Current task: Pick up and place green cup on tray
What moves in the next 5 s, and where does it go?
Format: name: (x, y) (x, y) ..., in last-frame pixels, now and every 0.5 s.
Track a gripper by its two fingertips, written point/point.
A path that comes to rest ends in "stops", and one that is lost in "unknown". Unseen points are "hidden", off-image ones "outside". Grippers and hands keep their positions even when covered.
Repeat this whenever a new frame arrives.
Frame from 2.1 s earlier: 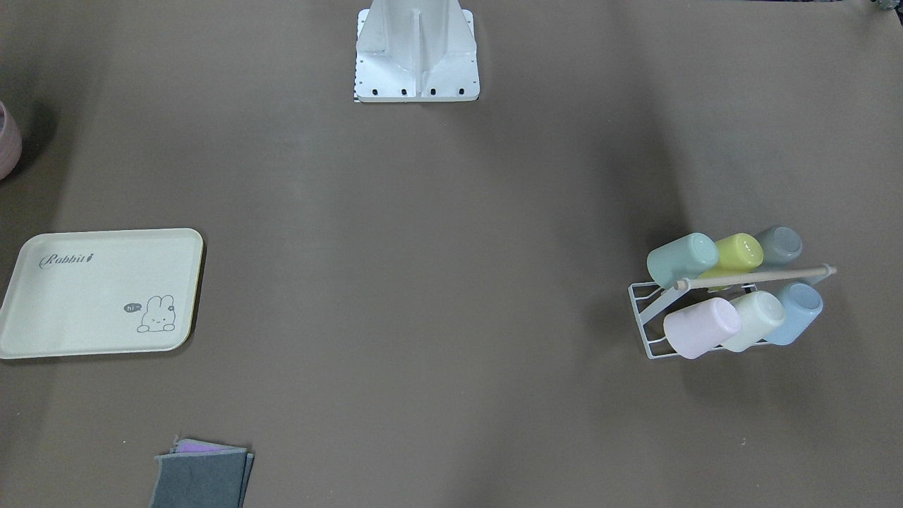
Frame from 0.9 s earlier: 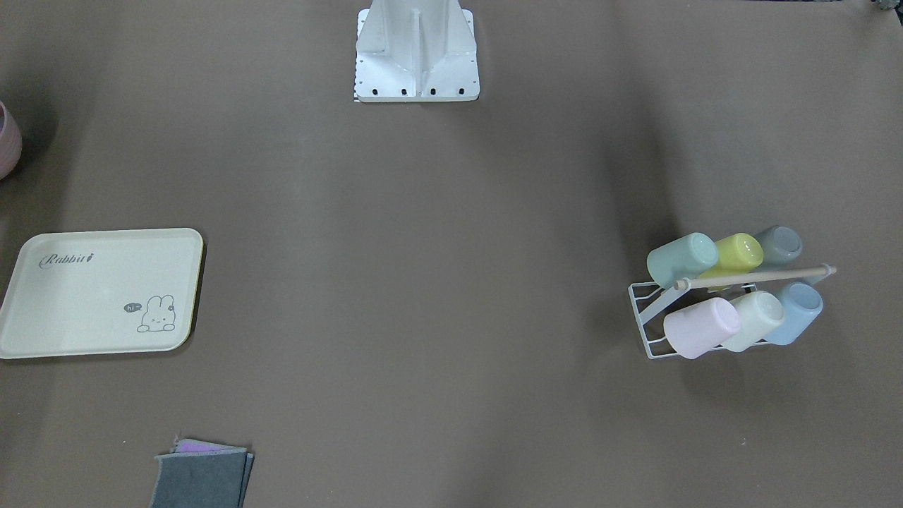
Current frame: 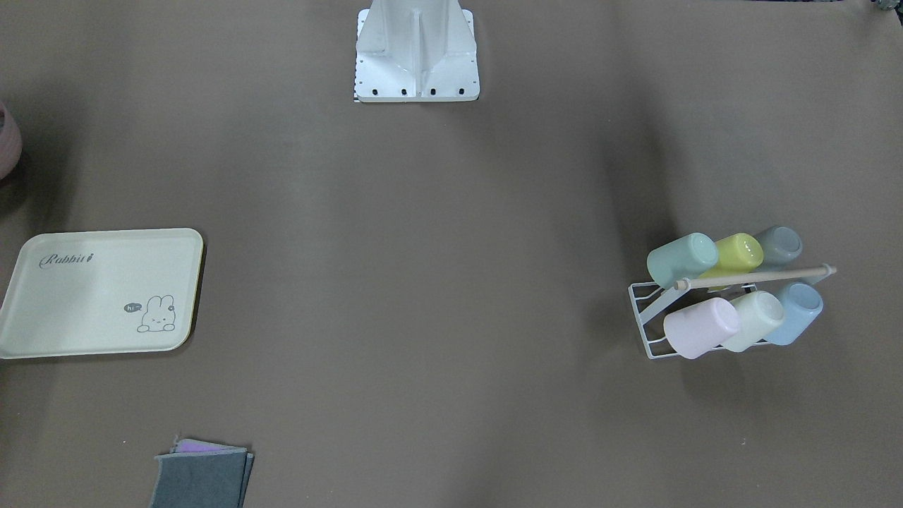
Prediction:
white rabbit tray: (100, 292) (100, 292) (100, 292) (100, 292) (100, 293) (98, 296) (96, 299) (102, 299) (117, 294) (141, 289) (201, 279)
robot's left gripper: outside outside outside (844, 185)/(787, 192) (751, 170)/(691, 165) (664, 163)/(609, 143) (649, 180)/(621, 160) (655, 190)/(663, 178) (640, 203)/(673, 190) (644, 219)/(684, 202) (664, 233)/(705, 214)
robot's right gripper: outside (3, 276)/outside (15, 278)/outside (11, 274)/outside outside outside outside outside outside (19, 251)/(16, 252) (60, 248)/(57, 248)

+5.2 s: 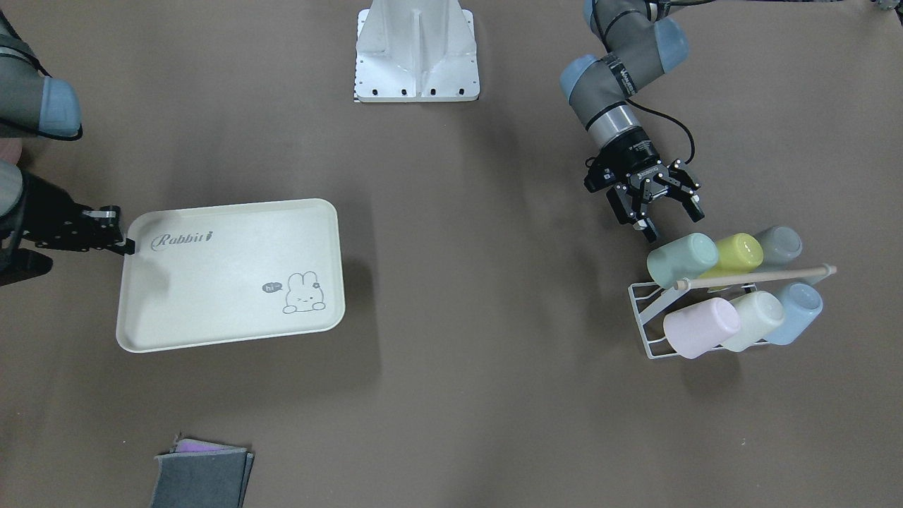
white rabbit tray: (231, 274) (335, 265) (415, 256) (438, 250) (461, 244) stops
green cup: (681, 260) (681, 260) (682, 260) (683, 260) (684, 260) (688, 258) (689, 258) (692, 255) (698, 250) (704, 244) (713, 230)
robot's left gripper: (662, 242)/(702, 222) (666, 257)/(704, 236) (667, 265)/(704, 244) (666, 273)/(704, 251) (669, 278)/(707, 256) (679, 282)/(717, 259) (678, 286)/(716, 263) (681, 287)/(714, 266) (687, 286)/(716, 269) (695, 280)/(723, 264) (713, 257)/(744, 241)
robot's right gripper: (104, 249)/(101, 250) (229, 243)/(227, 243) (325, 224)/(322, 225) (371, 207)/(368, 207) (376, 205)/(372, 205) (372, 216)/(337, 219) (291, 226)/(238, 236) (152, 223)/(97, 241) (7, 214)/outside outside outside

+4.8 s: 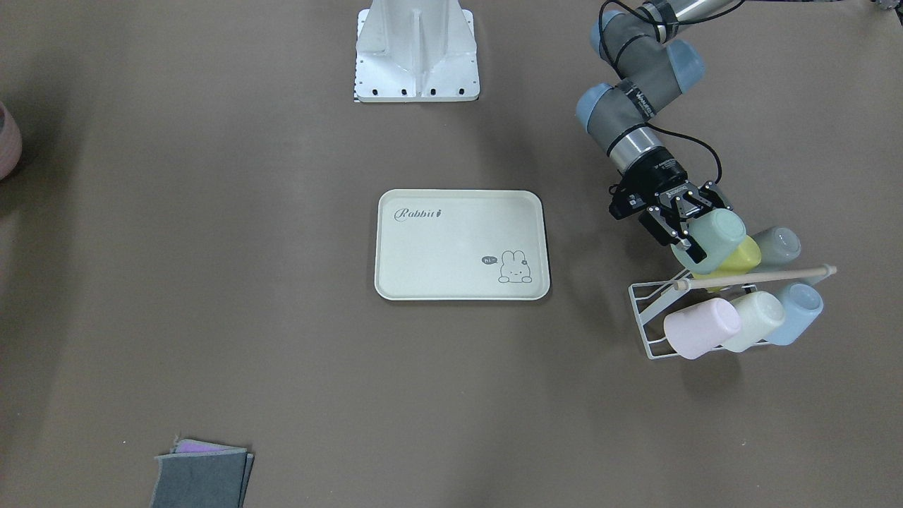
green cup: (708, 240) (722, 211) (690, 207) (652, 206) (596, 204) (529, 201) (462, 198) (446, 204) (446, 212) (443, 217) (436, 219)
robot's left gripper: (708, 266)/(737, 250) (725, 236)/(756, 223) (727, 206)/(751, 206) (672, 214)/(674, 225) (591, 221)/(570, 223) (516, 214)/(489, 197) (447, 223)/(422, 196) (452, 234)/(430, 206) (449, 240)/(428, 212) (442, 244)/(420, 217) (438, 247)/(416, 219)

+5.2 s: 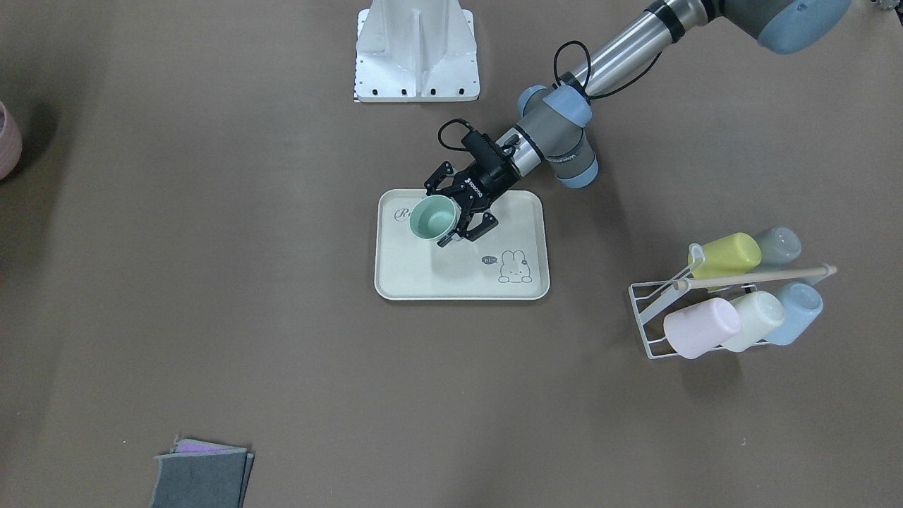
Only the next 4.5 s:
robot's left gripper: (434, 247)/(412, 219) (436, 248)/(410, 215) (434, 247)/(405, 209) (444, 240)/(412, 201) (455, 238)/(414, 198) (543, 305)/(480, 276) (836, 363)/(741, 349) outside outside outside

